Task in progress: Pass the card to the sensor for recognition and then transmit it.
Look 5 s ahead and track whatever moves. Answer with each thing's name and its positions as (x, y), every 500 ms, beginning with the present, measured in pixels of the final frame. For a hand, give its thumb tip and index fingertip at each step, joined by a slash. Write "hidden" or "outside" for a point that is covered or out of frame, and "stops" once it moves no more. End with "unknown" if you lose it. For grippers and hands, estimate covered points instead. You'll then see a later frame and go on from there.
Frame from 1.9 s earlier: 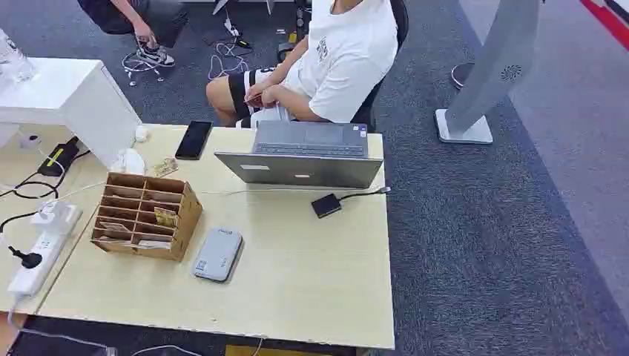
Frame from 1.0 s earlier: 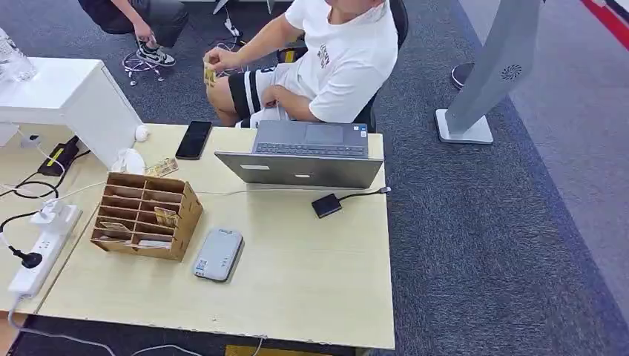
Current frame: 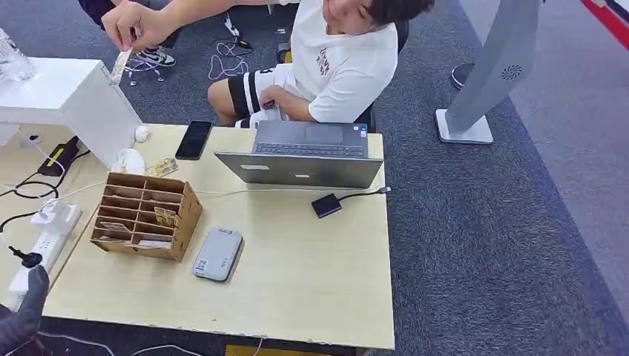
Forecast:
yellow printed card: (121, 64) (126, 136) (130, 165) (124, 157) (125, 143) (135, 148) (183, 182) (204, 197) (212, 215) (217, 230) (218, 235)
robot hand: (38, 267)/(0, 275) (94, 217)/(6, 204) (104, 203)/(54, 135) (124, 169)/(93, 104) (125, 146)/(119, 127) (136, 151)/(136, 142) (186, 184)/(187, 177) (207, 200)/(208, 192) (213, 219)/(214, 210) (218, 234)/(219, 225) (220, 239)/(221, 230)
human hand on the left: (135, 48)/(125, 48) (142, 116)/(132, 116) (152, 146)/(144, 146) (145, 141)/(136, 140) (149, 143)/(138, 134) (183, 136)/(174, 127) (248, 104)/(244, 109) stops

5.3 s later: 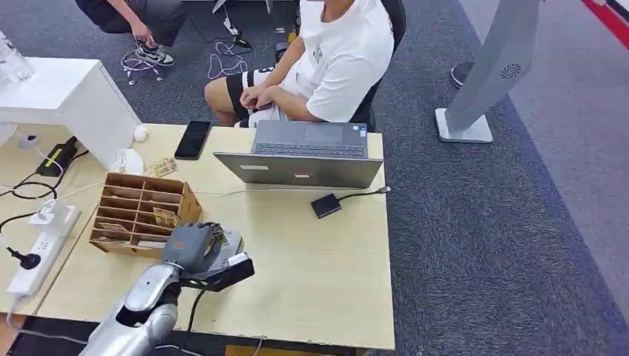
yellow printed card: (216, 233) (209, 177) (184, 120) (168, 94) (187, 112) (207, 130) (218, 141) stops
robot hand: (218, 237)/(218, 228) (209, 180)/(209, 172) (183, 125)/(183, 114) (163, 116)/(162, 98) (168, 178)/(165, 143) (174, 240)/(169, 187) (164, 282)/(157, 219) (135, 286)/(129, 222) (122, 277)/(114, 215) (122, 271)/(113, 210) (134, 268)/(128, 208)
human hand on the left: (247, 100)/(243, 105) (224, 77)/(216, 78) (192, 81)/(183, 79) (182, 93)/(175, 85) (208, 101)/(201, 98) (234, 110)/(227, 110) (249, 113)/(243, 115) stops

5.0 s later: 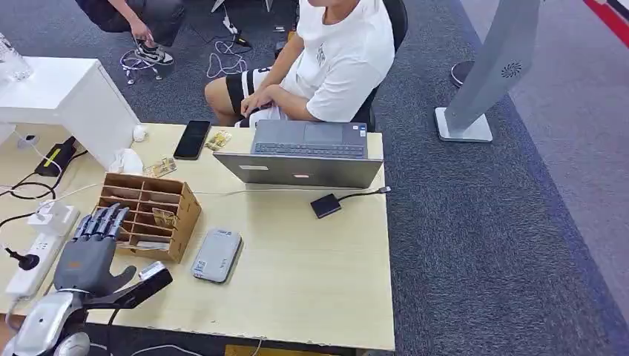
yellow printed card: (115, 231) hidden hidden hidden (122, 234) (148, 240) (153, 213) (135, 144) (128, 103) (129, 108) (125, 141)
robot hand: (134, 268)/(128, 208) (142, 264)/(137, 205) (141, 265)/(134, 206) (140, 266)/(132, 208) (136, 251)/(135, 232) (137, 241)/(138, 232) (146, 217)/(147, 209) (127, 146)/(128, 137) (116, 104)/(116, 94) (123, 112)/(122, 97) (120, 128)/(85, 87)
human hand on the left: (248, 109)/(243, 113) (248, 109)/(243, 113) (248, 109)/(243, 113) (248, 109)/(243, 113) (248, 109)/(243, 113) (246, 107)/(241, 111) (235, 96)/(229, 98) (178, 77)/(178, 87) (120, 89)/(130, 107) (128, 101)/(128, 113) (121, 133)/(110, 138)
human hand on the right: (262, 94)/(260, 105) (262, 94)/(260, 105) (262, 94)/(260, 105) (262, 94)/(260, 105) (262, 94)/(260, 105) (262, 94)/(260, 105) (261, 94)/(260, 105) (259, 95)/(261, 107) (256, 97)/(258, 108) (253, 100)/(255, 112) (251, 104)/(253, 116)

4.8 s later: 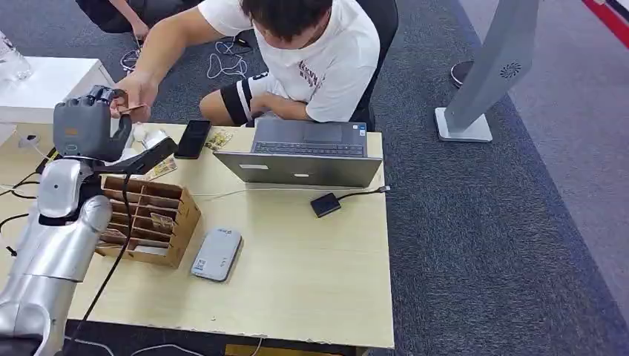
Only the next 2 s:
yellow printed card: (129, 108) (120, 190) (134, 248) (133, 252) hidden
robot hand: (126, 116)/(124, 94) (110, 147)/(27, 76) outside outside outside
human hand on the left: (132, 105)/(120, 112) (106, 175)/(95, 177) (132, 236)/(125, 243) (140, 240)/(135, 252) (144, 241)/(140, 255)

